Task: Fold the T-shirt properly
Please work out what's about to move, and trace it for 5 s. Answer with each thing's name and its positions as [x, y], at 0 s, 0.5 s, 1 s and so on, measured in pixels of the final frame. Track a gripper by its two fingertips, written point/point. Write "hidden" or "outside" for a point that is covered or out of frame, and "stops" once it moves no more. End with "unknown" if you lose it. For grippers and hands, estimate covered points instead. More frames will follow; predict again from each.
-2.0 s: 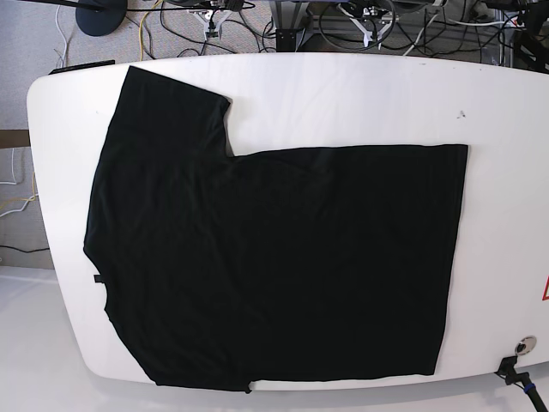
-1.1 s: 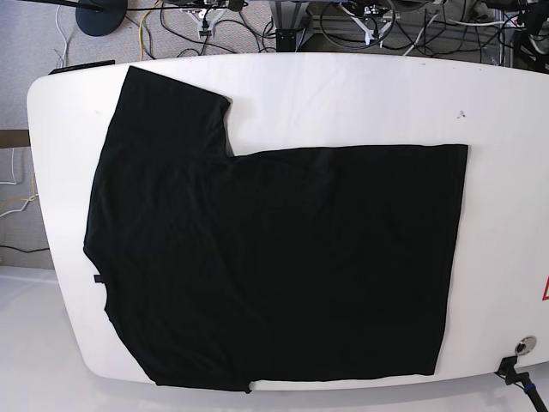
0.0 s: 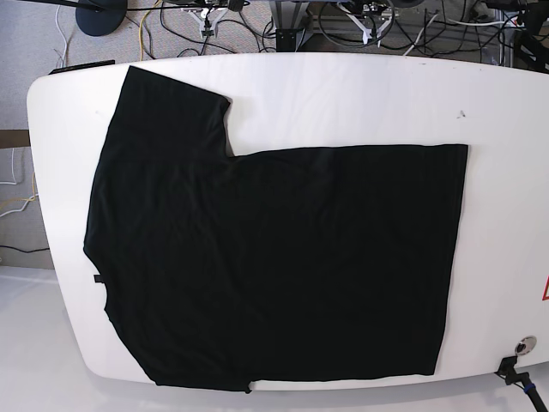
robot's left gripper: [363, 13]/[363, 13] outside outside outside [432, 26]/[401, 21] [460, 114]/[432, 115] [490, 132]/[465, 133] [492, 131]/[467, 132] [492, 130]/[467, 132] [492, 130]/[467, 132] [518, 133]/[493, 138]
robot's right gripper: [216, 4]/[215, 4] outside outside outside [191, 25]/[172, 27] [179, 96]/[161, 95] [121, 119]/[113, 112] [130, 91]/[122, 83] [141, 96]/[134, 88] [144, 104]/[136, 96] [143, 103]/[142, 103]

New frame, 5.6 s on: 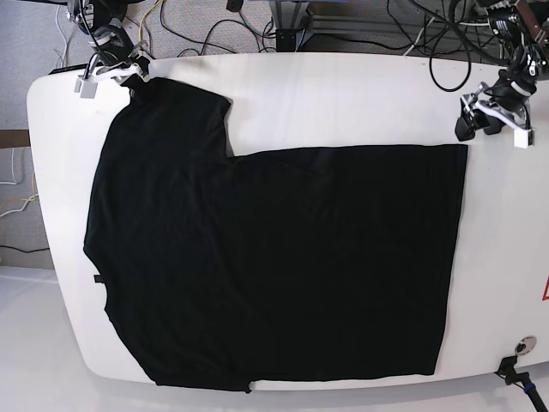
black T-shirt: [262, 251] [262, 251] [262, 251] [265, 247] [275, 229] [276, 236] [276, 251] [280, 264] [281, 267] stops
robot's left gripper: [487, 141]/[463, 147] [466, 167]/[443, 172] [455, 163]/[452, 164] [452, 144]/[452, 144] [451, 100]/[451, 100] [455, 180]/[455, 180] [467, 218]/[467, 218] [467, 234]/[467, 234] [473, 240]/[473, 240] [486, 243]/[469, 246] [520, 245]/[499, 249]
robot's right gripper: [146, 106]/[146, 105] [146, 106]/[146, 106] [153, 107]/[152, 106] [154, 112]/[153, 112] [154, 87]/[153, 87] [139, 174]/[139, 174] [133, 237]/[132, 237] [148, 278]/[148, 278] [155, 293]/[154, 293] [167, 304]/[140, 291] [145, 248]/[105, 252]

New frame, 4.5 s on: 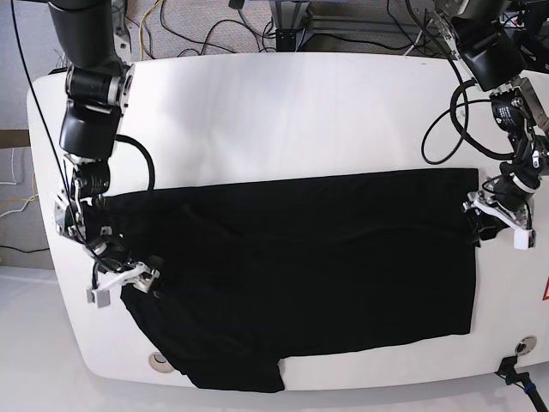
black T-shirt: [282, 269] [282, 269] [282, 269] [282, 268] [281, 268] [282, 268] [284, 259] [287, 218] [290, 176] [292, 168] [293, 165]
robot's left gripper: [486, 243]/[469, 246] [520, 245]/[499, 249] [498, 219]/[476, 219] [496, 210]/[474, 209] [501, 201]/[478, 200] [481, 189]/[460, 190] [461, 189]/[459, 189] [468, 126]/[466, 125] [478, 99]/[476, 99] [490, 89]/[480, 84] [517, 152]/[503, 146]
robot's right gripper: [167, 304]/[140, 291] [145, 248]/[105, 252] [113, 231]/[78, 228] [115, 218]/[82, 211] [111, 215]/[109, 214] [116, 210]/[114, 210] [121, 205]/[118, 205] [122, 137]/[120, 137] [121, 85]/[119, 85] [118, 80]/[115, 80] [122, 122]/[93, 126]

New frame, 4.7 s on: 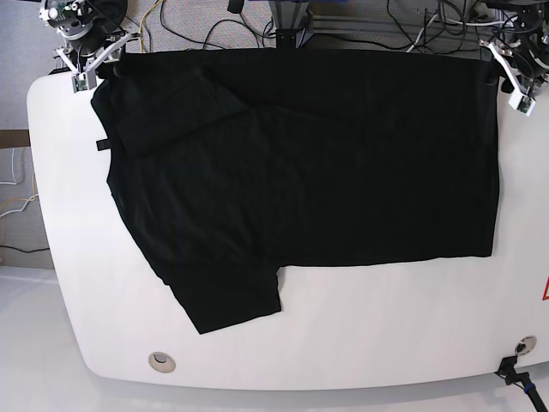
black T-shirt: [293, 165] [293, 165] [293, 165] [293, 165] [293, 165] [293, 165] [293, 165] [292, 160] [291, 153] [290, 142] [291, 124]
robot's left gripper: [502, 95]/[488, 88] [519, 198]/[504, 192] [512, 254]/[498, 254] [507, 247]/[495, 249] [486, 245]/[466, 250] [482, 246]/[465, 250] [482, 245]/[465, 249] [478, 242]/[477, 242] [494, 239]/[493, 239] [496, 209]/[495, 209] [505, 174]/[504, 174]
robot's right gripper: [123, 80]/[108, 82] [113, 170]/[84, 173] [142, 232]/[114, 235] [154, 230]/[128, 232] [144, 256]/[117, 257] [155, 288]/[131, 283] [175, 276]/[151, 270] [168, 272]/[167, 272] [152, 268]/[150, 268] [126, 228]/[125, 229] [134, 173]/[132, 173]

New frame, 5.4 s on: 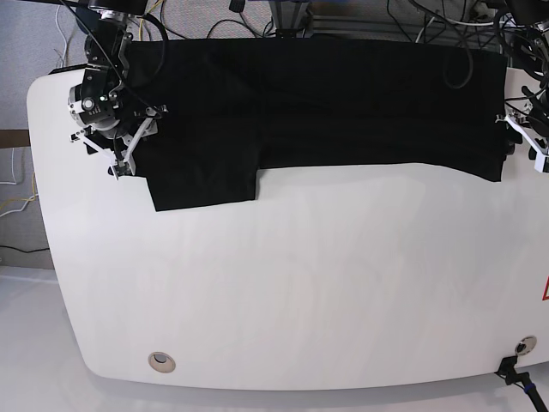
black T-shirt: [292, 110] [292, 110] [292, 110] [293, 128] [295, 146] stops
robot's left gripper: [533, 163]/[510, 159] [526, 200]/[507, 195] [480, 139]/[480, 139] [457, 146]/[457, 146] [456, 177]/[456, 177] [506, 220]/[485, 215] [499, 228]/[482, 226] [477, 220]/[477, 220] [503, 190]/[503, 190] [510, 135]/[510, 135] outside/[531, 182]
robot's right gripper: [147, 142]/[119, 149] [171, 187]/[140, 198] [181, 136]/[180, 137] [187, 156]/[186, 157] [184, 173]/[183, 173] stops

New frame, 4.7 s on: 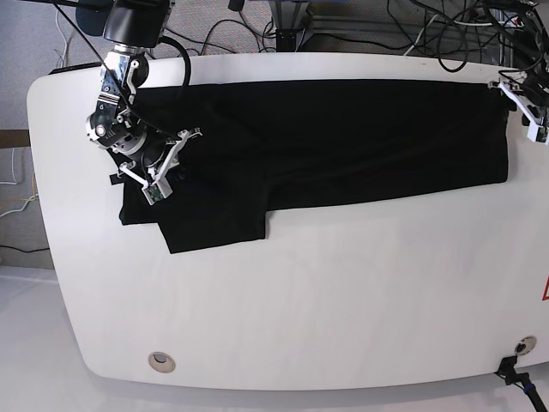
black T-shirt: [296, 148] [294, 149] [291, 150] [290, 150] [289, 151] [288, 151] [287, 148] [285, 144] [285, 142] stops
robot's left gripper: [527, 131]/[505, 126] [506, 187]/[481, 179] [481, 161]/[458, 154] [480, 162]/[457, 156] [480, 163]/[457, 156] [480, 163]/[457, 156] [480, 163]/[457, 157] [475, 167]/[452, 159] stops
robot's right gripper: [184, 175]/[183, 175] [181, 177]/[180, 178] [171, 180]/[165, 183] [181, 250]/[149, 258] [170, 240]/[142, 242] [178, 241]/[177, 241] [175, 214]/[174, 215] [205, 128]/[204, 129] [220, 141]/[199, 159] [186, 195]/[163, 208] [207, 165]/[183, 180]

